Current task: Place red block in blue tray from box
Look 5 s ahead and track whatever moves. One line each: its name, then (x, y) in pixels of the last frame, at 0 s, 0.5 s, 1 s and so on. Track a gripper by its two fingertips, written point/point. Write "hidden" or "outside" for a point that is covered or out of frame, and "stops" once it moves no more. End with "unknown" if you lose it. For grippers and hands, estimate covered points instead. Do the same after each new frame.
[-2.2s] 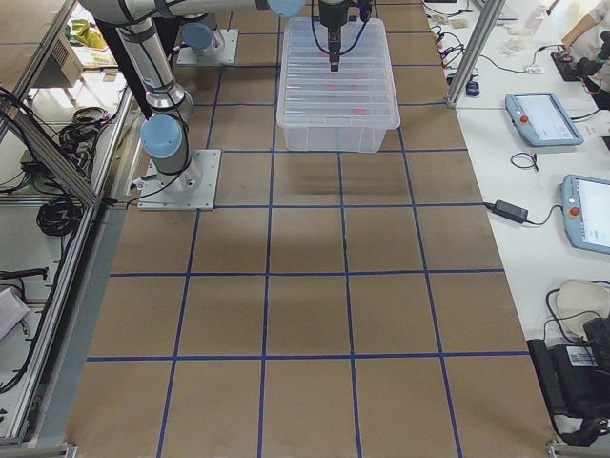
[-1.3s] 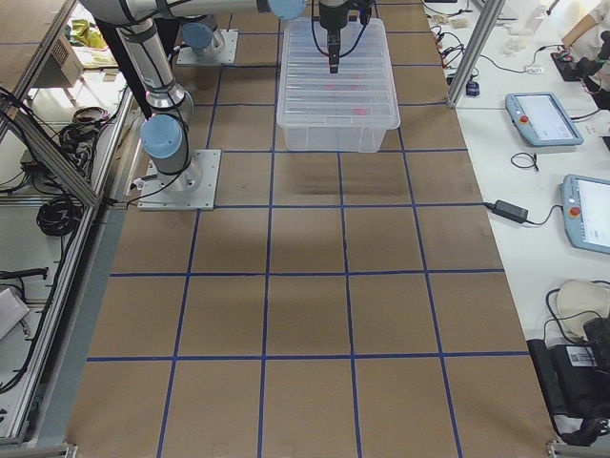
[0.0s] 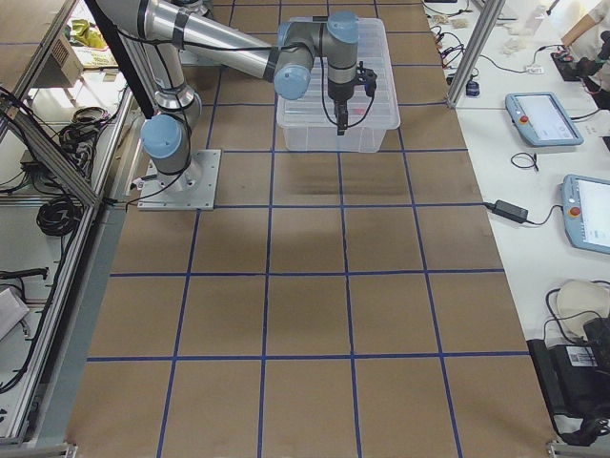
clear plastic box lid: (337, 70) (338, 73) (338, 76) (339, 82) (340, 88) (340, 93) (340, 97) (340, 100) stops
robot's left gripper: outside outside outside outside outside outside (325, 2)/(325, 13) (327, 17)/(326, 29) (325, 29)/(325, 39) (325, 37)/(324, 46) (326, 44)/(325, 53)
robot's right gripper: (338, 114)/(341, 134) (338, 124)/(341, 144) (339, 131)/(342, 152) (340, 140)/(344, 161) (341, 148)/(345, 168) (344, 153)/(349, 173) (346, 158)/(350, 180) (346, 160)/(350, 182) (345, 163)/(350, 184) (345, 165)/(349, 187) (348, 154)/(353, 176)

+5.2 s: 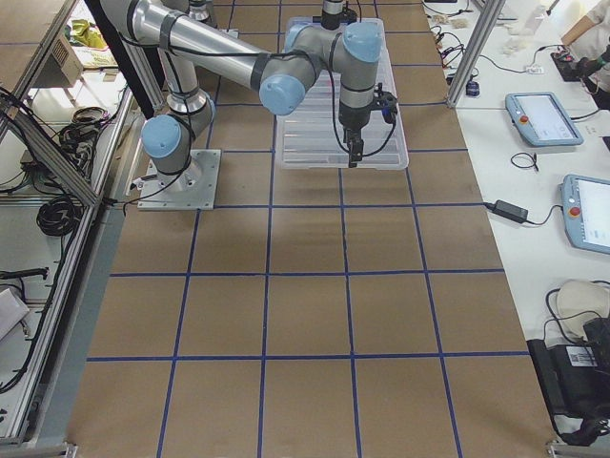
robot's left gripper: (326, 47)/(326, 56) (327, 52)/(327, 62) (327, 55)/(326, 64) (326, 61)/(326, 64) (328, 58)/(328, 61) (329, 46)/(328, 50) (331, 18)/(331, 21) outside outside outside/(326, 0) (327, 10)/(327, 12)
robot's right gripper: (348, 144)/(353, 167) (338, 113)/(342, 137) (337, 86)/(340, 109) (334, 63)/(335, 84) (333, 58)/(333, 78) stops

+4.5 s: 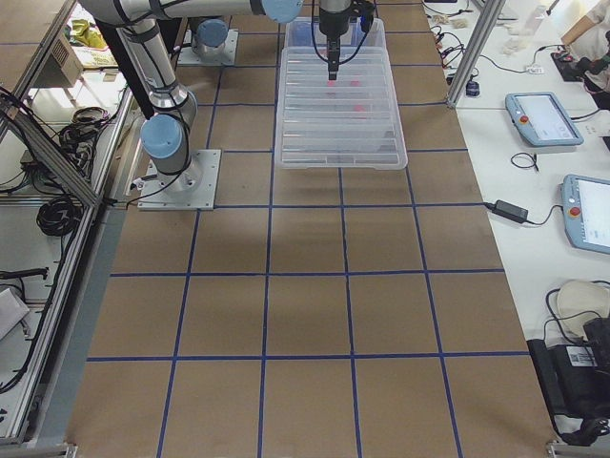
robot's left gripper: outside (327, 9)/(327, 12) (326, 17)/(326, 20) (325, 21)/(324, 23) (328, 9)/(326, 18) outside outside outside outside stops
robot's right gripper: (332, 59)/(333, 79) (333, 59)/(333, 79) (333, 59)/(333, 79) (333, 59)/(333, 79) (334, 62)/(334, 81) (338, 82)/(339, 102) (341, 115)/(345, 139) (341, 152)/(346, 178) (342, 180)/(346, 207) (341, 185)/(344, 211) (344, 175)/(347, 200)

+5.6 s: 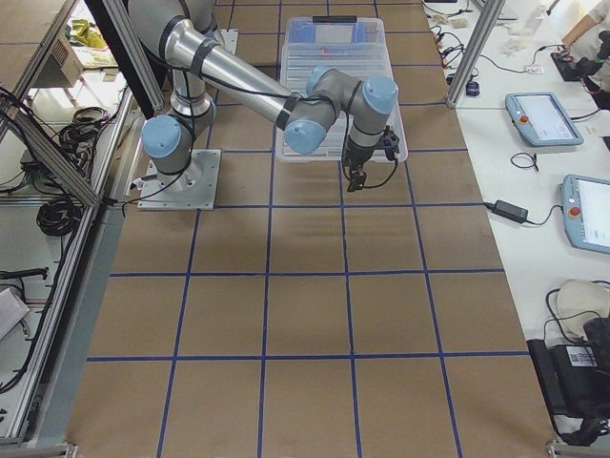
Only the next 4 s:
clear plastic box lid: (339, 98) (338, 93) (337, 86) (337, 77) (337, 70) stops
robot's right gripper: (346, 166)/(350, 191) (345, 157)/(350, 180) (344, 150)/(347, 172) (344, 139)/(347, 160) (344, 127)/(346, 148) (345, 126)/(349, 146) (350, 103)/(353, 123) (340, 77)/(342, 97) (333, 56)/(333, 74)

